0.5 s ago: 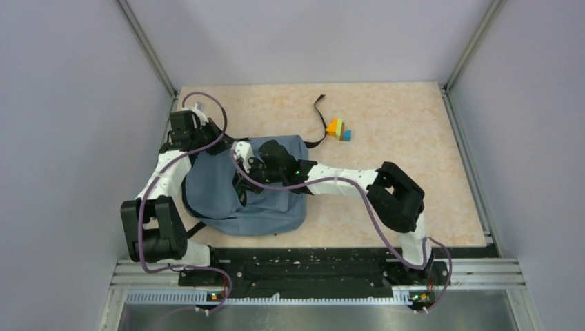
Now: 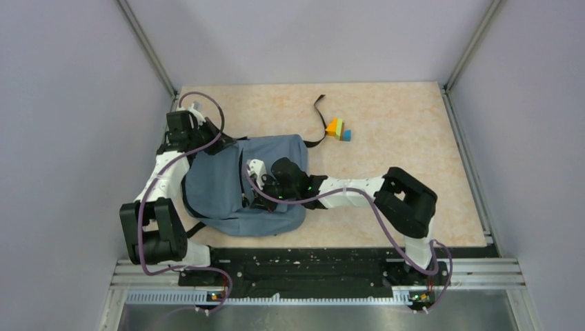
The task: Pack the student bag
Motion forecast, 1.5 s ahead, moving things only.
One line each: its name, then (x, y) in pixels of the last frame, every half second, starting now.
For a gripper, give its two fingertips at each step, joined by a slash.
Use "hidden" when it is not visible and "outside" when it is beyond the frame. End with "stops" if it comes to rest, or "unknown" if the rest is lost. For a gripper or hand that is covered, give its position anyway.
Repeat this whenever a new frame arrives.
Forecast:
robot's left gripper: (234, 140)/(234, 140) (234, 140)/(234, 140) (213, 135)/(229, 126) (182, 148)/(207, 137)
robot's right gripper: (249, 207)/(249, 207) (247, 222)/(247, 222) (252, 232)/(261, 208) (322, 174)/(344, 166)

